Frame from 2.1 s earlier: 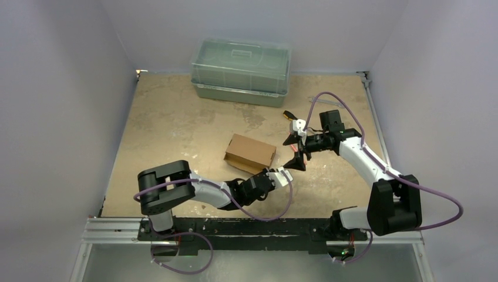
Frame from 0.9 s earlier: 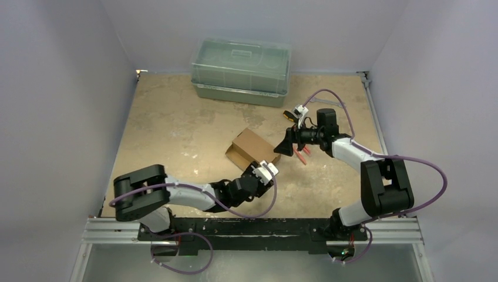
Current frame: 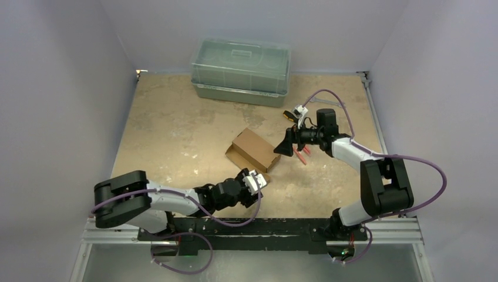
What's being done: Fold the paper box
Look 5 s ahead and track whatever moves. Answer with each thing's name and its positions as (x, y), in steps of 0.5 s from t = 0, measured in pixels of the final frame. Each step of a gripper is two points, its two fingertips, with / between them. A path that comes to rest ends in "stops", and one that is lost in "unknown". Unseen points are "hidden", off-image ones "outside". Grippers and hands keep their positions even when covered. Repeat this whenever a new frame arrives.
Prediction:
brown cardboard box: (253, 152) (253, 152) (253, 152) (253, 152) (255, 151) (257, 150) (257, 146) stops
robot's left gripper: (254, 179)/(261, 192) (258, 174)/(264, 183) (263, 173)/(269, 181) (262, 176)/(266, 182) (266, 176)/(266, 177) (266, 175)/(267, 175) (264, 170)/(265, 171) (267, 169)/(267, 169) (268, 166)/(269, 166) (271, 162)/(272, 163) (265, 154)/(273, 159)

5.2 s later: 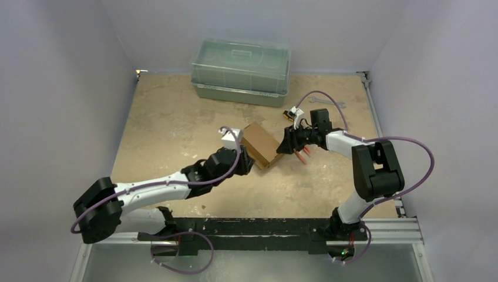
robot's left gripper: (250, 159)/(254, 160) (253, 178)/(253, 178) (273, 158)/(274, 158) (256, 167)/(258, 167) (244, 180)/(246, 179) (252, 171)/(254, 170) (264, 159)/(265, 159) (243, 166)/(244, 165) (220, 153)/(222, 152) (238, 135)/(238, 135) (221, 156)/(224, 155)
robot's right gripper: (277, 151)/(282, 147) (277, 151)/(282, 147) (276, 151)/(282, 148) (276, 151)/(282, 148) (276, 151)/(282, 147) (276, 152)/(282, 148) (277, 149)/(283, 144) (276, 151)/(281, 147) (271, 154)/(275, 149) (268, 156)/(271, 153) (268, 161)/(274, 153)

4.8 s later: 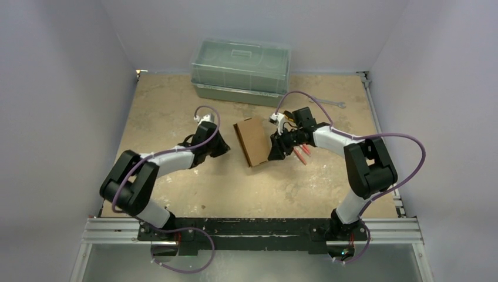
brown cardboard box: (253, 142) (252, 145) (254, 145) (253, 144) (252, 150) stops
robot's left gripper: (228, 148)/(229, 148) (218, 153)/(229, 149) (225, 136)/(237, 129) (234, 130)/(240, 126) (236, 130)/(237, 129) (224, 138)/(231, 135) (237, 178)/(245, 175) (244, 177)/(253, 172) (250, 173)/(254, 171) (254, 171)/(256, 170) (248, 172)/(255, 168)
robot's right gripper: (268, 158)/(272, 153) (271, 156)/(277, 146) (259, 130)/(270, 123) (252, 133)/(260, 130) (252, 137)/(257, 135) (253, 143)/(263, 134) (263, 158)/(271, 148) (264, 162)/(270, 158) (265, 160)/(267, 159) (264, 160)/(269, 156) (267, 156)/(272, 152)

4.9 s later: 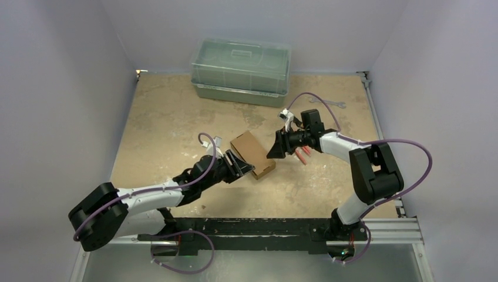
brown cardboard box: (253, 154) (253, 154) (252, 155) (250, 156) (250, 156) (250, 156) (250, 156) (254, 160) (257, 163) stops
robot's left gripper: (248, 170)/(254, 167) (253, 178)/(261, 174) (262, 176)/(264, 175) (239, 160)/(256, 159) (206, 143)/(223, 138) (220, 144)/(224, 143) (224, 150)/(225, 150) (232, 164)/(233, 163) (225, 160)/(234, 156) (230, 161)/(240, 157) (232, 158)/(242, 155)
robot's right gripper: (267, 156)/(272, 152) (267, 161)/(270, 159) (265, 161)/(270, 156) (287, 149)/(294, 130) (288, 168)/(293, 146) (284, 165)/(285, 160) (275, 162)/(276, 159) (283, 156)/(286, 150) (290, 154)/(299, 136) (283, 154)/(291, 144) (272, 157)/(279, 151)

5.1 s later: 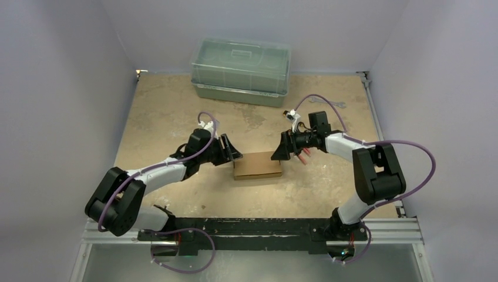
brown cardboard box: (258, 165) (259, 163) (262, 158) (267, 159) (268, 159) (268, 159) (268, 159) (268, 158) (265, 157) (266, 156) (267, 151)
robot's left gripper: (233, 158)/(241, 155) (236, 157)/(240, 156) (241, 145)/(245, 144) (241, 149)/(246, 148) (251, 176)/(260, 172) (258, 171)/(264, 167) (259, 169)/(264, 165) (256, 168)/(260, 164) (255, 164)/(259, 160) (256, 163)/(258, 161) (258, 157)/(260, 155)
robot's right gripper: (272, 157)/(279, 152) (276, 157)/(280, 154) (276, 150)/(278, 146) (275, 154)/(282, 139) (274, 155)/(281, 144) (274, 155)/(281, 147) (276, 155)/(279, 149) (274, 156)/(278, 148) stops

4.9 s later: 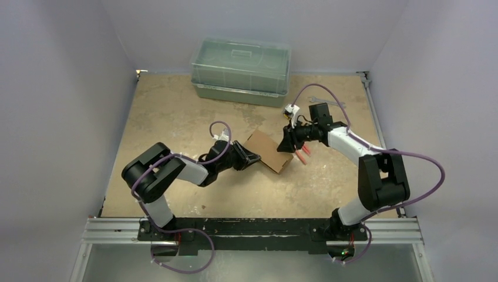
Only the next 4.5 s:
brown cardboard box: (268, 151) (265, 151) (265, 149) (265, 149) (257, 151) (242, 153) (236, 153) stops
robot's left gripper: (257, 158)/(259, 156) (254, 153)/(256, 151) (242, 151)/(248, 147) (258, 143)/(264, 142) (233, 148)/(239, 146) (210, 158)/(219, 155) (214, 162)/(233, 158) (206, 118)/(226, 116) (186, 115)/(208, 115) (183, 122)/(205, 122)
robot's right gripper: (277, 150)/(280, 145) (263, 159)/(265, 153) (268, 160)/(269, 151) (281, 145)/(282, 144) (259, 143)/(260, 142) (247, 151)/(248, 149) (274, 147)/(280, 133) (306, 115)/(327, 101) (331, 102)/(360, 92) (327, 106)/(353, 95)

